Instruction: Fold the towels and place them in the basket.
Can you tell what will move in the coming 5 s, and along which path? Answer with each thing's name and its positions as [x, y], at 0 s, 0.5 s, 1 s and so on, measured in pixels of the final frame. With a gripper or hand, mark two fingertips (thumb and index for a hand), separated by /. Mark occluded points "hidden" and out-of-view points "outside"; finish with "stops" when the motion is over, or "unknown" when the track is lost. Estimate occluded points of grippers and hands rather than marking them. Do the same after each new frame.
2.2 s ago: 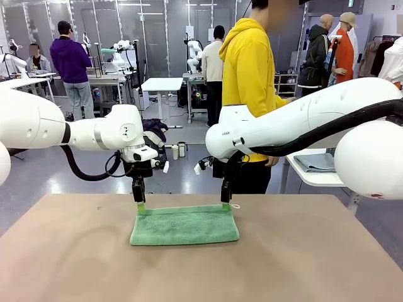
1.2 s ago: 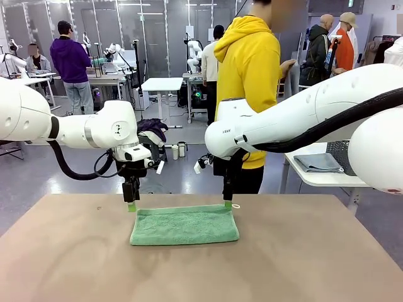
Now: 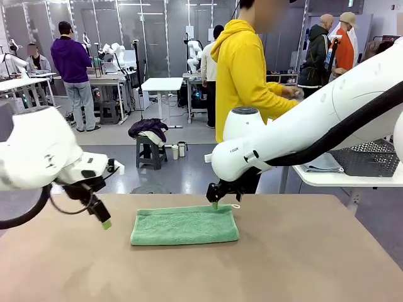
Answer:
green towel: [184, 225] [184, 225] [184, 225] [184, 225] [184, 225] [184, 225] [186, 225] [189, 225] [191, 225] [205, 222] [209, 221]
blue-gray towel: [296, 101] [307, 93] hidden hidden hidden hidden hidden hidden hidden hidden hidden
hand on the left: [298, 91]/[302, 94] [319, 90]/[324, 93] outside outside outside [293, 120]/[295, 124] outside outside outside outside outside
hand on the right: [298, 89]/[302, 92] [303, 78]/[306, 81] outside outside outside outside outside outside outside outside outside
robot's left gripper: [108, 226]/[95, 212] [94, 233]/[81, 217] [88, 230]/[79, 211] stops
robot's right gripper: [238, 201]/[216, 207] [245, 201]/[222, 204] [243, 201]/[220, 205] [249, 212]/[225, 213] [246, 214]/[222, 214] [246, 218]/[222, 218] [236, 222]/[229, 222] [233, 221]/[229, 221] [232, 220]/[231, 220] [244, 208]/[243, 208] [242, 193]/[241, 193]

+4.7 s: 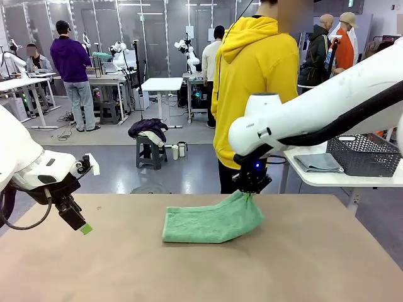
green towel: [213, 221] [207, 221] [200, 223] [196, 224] stops
green towel: hidden hidden hidden hidden hidden hidden hidden hidden hidden [284, 88] [275, 96]
hand on the left: outside outside [327, 160]/[331, 167] [284, 164]/[283, 169] [254, 166]/[249, 169] [267, 165]/[261, 167] [263, 165]/[257, 167] [257, 168]/[252, 170] [264, 169]/[259, 173] [269, 165]/[264, 169] [276, 148]/[272, 151]
robot's right gripper: [249, 199]/[248, 199] [230, 191]/[229, 191] [203, 196]/[202, 196] [187, 205]/[186, 205] [184, 211]/[177, 211] [188, 213]/[168, 211] [191, 207]/[167, 204] [192, 206]/[167, 204] [192, 206]/[167, 204] [192, 206]/[167, 204] [195, 202]/[169, 199]

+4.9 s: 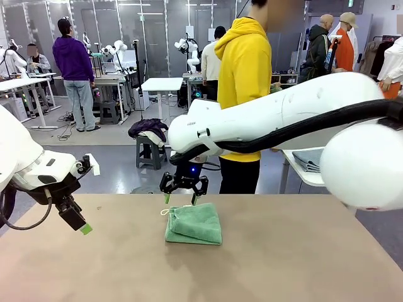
green towel: [193, 225] [193, 225] [193, 225] [193, 225] [193, 225] [193, 225] [186, 226] [182, 226] [182, 226] [182, 226] [210, 222]
green towel: [275, 96] hidden hidden [247, 126] [227, 130] [215, 132] [215, 142] [218, 164] [220, 167] stops
hand on the left: [276, 148]/[272, 151] outside outside [254, 116]/[253, 123] [236, 126]/[236, 133] [220, 129]/[219, 135] [211, 142]/[209, 147] [213, 147]/[210, 152] [216, 149]/[213, 154] stops
hand on the right: [277, 83]/[280, 86] outside outside [255, 107]/[254, 115] [223, 106]/[221, 115] [213, 110]/[211, 118] [224, 113]/[222, 119] [238, 136]/[238, 142] outside outside [249, 150]/[249, 157]
robot's right gripper: [192, 204]/[167, 201] [212, 196]/[189, 187] [230, 207]/[212, 192] [228, 218]/[212, 202] [223, 219]/[209, 203] [216, 222]/[202, 206] [204, 220]/[200, 215] [203, 220]/[200, 217] [201, 220]/[200, 219] [201, 220]/[200, 219] [227, 212]/[226, 211]

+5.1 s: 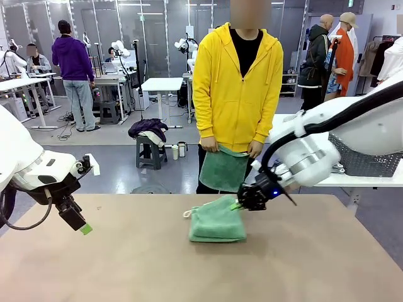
green towel: [217, 221] [267, 216] [294, 218] [312, 220] stops
green towel: [224, 169] [221, 169] [216, 171] [207, 176] [198, 179] [191, 182] [192, 183] [198, 183] [199, 185] [200, 188] [200, 190]
hand on the left: [218, 147]/[215, 152] [214, 147]/[212, 152] [206, 150]/[204, 155] [191, 155]/[188, 160] [180, 158]/[177, 163] [172, 161]/[169, 166] [171, 163]/[168, 168] [179, 162]/[176, 166] [179, 162]/[176, 167] [176, 163]/[173, 168] [174, 165]/[171, 169]
hand on the right: [249, 150]/[249, 157] [249, 152]/[249, 159] [245, 153]/[245, 159] [233, 154]/[233, 160] [223, 156]/[223, 161] [215, 157]/[216, 163] [215, 158]/[215, 163] [223, 159]/[224, 165] [226, 160]/[227, 165] stops
robot's left gripper: [88, 231]/[80, 212] [88, 231]/[80, 212] [88, 231]/[80, 212] [88, 231]/[80, 212] [88, 231]/[80, 212] [88, 231]/[80, 212] [88, 231]/[80, 212] [88, 231]/[80, 212] [88, 231]/[80, 212] [88, 231]/[80, 212] [84, 212]/[75, 197]
robot's right gripper: [236, 210]/[235, 209] [278, 203]/[277, 202] [313, 209]/[312, 208] [331, 212]/[329, 210] [339, 215]/[325, 206] [342, 197]/[322, 187] [337, 195]/[315, 186] [339, 195]/[317, 187] [339, 195]/[317, 187] [339, 195]/[317, 187] [338, 181]/[316, 179]

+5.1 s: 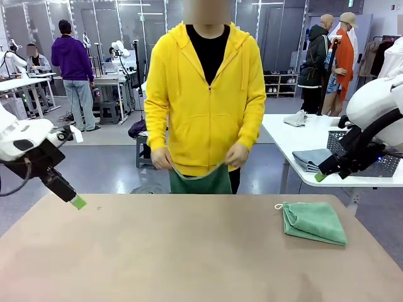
green towel: [200, 191] [192, 215] [184, 240] stops
hand on the left: [173, 165]/[170, 169] [162, 181]/[160, 187] [150, 197]/[150, 206] [149, 198]/[149, 207] [148, 199]/[147, 207] [158, 198]/[156, 205] [171, 197]/[167, 203] [194, 194]/[188, 199] [260, 162]/[254, 167] [253, 156]/[249, 162] outside
hand on the right: [227, 160]/[228, 165] [225, 178]/[227, 186] [224, 196]/[227, 208] [227, 197]/[229, 208] [229, 199]/[231, 209] [233, 186]/[234, 194] [236, 169]/[237, 175] [243, 152]/[244, 158] [264, 120]/[270, 121] [288, 118]/[294, 118] outside
robot's left gripper: [82, 207]/[73, 193] [72, 199]/[60, 187] [67, 203]/[57, 192] [68, 204]/[57, 192] [68, 204]/[57, 192] [68, 204]/[57, 192] [68, 204]/[57, 192] [67, 204]/[57, 192] [70, 211]/[66, 187] [85, 237]/[91, 207] [102, 246]/[111, 217]
robot's right gripper: [339, 178]/[317, 179] [329, 174]/[309, 186] [322, 184]/[307, 200] [323, 185]/[308, 202] [323, 185]/[308, 202] [323, 185]/[308, 202] [323, 185]/[308, 202] [322, 185]/[308, 201] [302, 175]/[296, 203] [265, 192]/[271, 227] [257, 212]/[264, 245]

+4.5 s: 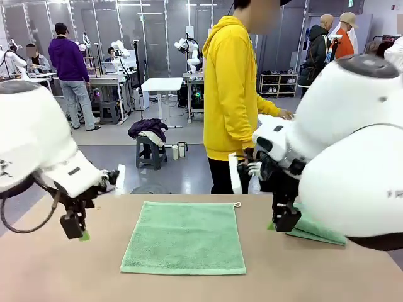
light gray towel: [296, 119] hidden hidden [288, 111] [303, 109] [321, 107] [295, 138] [298, 137] [300, 137] [302, 137] [297, 129]
hand on the left: [253, 156]/[249, 162] outside outside outside [325, 84]/[329, 91] [317, 89]/[320, 96] [281, 132]/[277, 138] [313, 132]/[310, 138] [322, 137]/[318, 143] [311, 140]/[306, 146] [295, 142]/[290, 149]
hand on the right: [288, 118]/[294, 118] outside outside [288, 94]/[290, 98] [301, 83]/[304, 87] [299, 83]/[303, 87] [271, 133]/[275, 138] outside outside [287, 121]/[290, 125] [290, 110]/[294, 114]
robot's left gripper: [85, 237]/[91, 207] [102, 246]/[111, 217] [103, 247]/[112, 217] [106, 254]/[116, 224] [113, 268]/[123, 238] [116, 273]/[126, 245] [121, 278]/[130, 251] [122, 284]/[131, 258] [126, 283]/[133, 256] [124, 285]/[132, 258] [127, 278]/[129, 270]
robot's right gripper: [265, 192]/[271, 227] [257, 212]/[264, 245] [257, 210]/[264, 244] [254, 220]/[260, 252] [243, 233]/[246, 263] [239, 241]/[242, 270] [238, 248]/[241, 277] [238, 253]/[241, 281] [237, 256]/[240, 284] [237, 259]/[240, 287] [238, 270]/[239, 278]

